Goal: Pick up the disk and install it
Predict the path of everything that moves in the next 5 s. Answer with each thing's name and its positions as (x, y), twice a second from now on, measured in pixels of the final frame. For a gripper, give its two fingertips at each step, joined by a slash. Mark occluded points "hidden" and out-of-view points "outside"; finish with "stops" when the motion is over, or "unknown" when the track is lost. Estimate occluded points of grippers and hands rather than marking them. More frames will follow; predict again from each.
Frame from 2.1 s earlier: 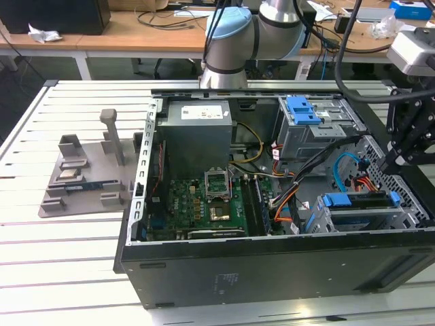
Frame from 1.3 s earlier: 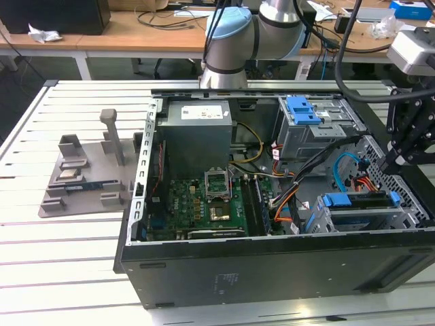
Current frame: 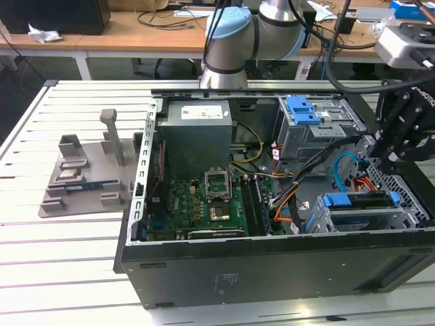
gripper: (375, 157)/(382, 168) (366, 157)/(372, 167) (359, 159)/(365, 169) (359, 159)/(365, 169) (361, 162)/(363, 166) (362, 166)/(364, 169) (362, 179)/(364, 182) (365, 188)/(367, 192) (366, 189)/(368, 192) (365, 189)/(366, 192) (361, 189)/(363, 193)

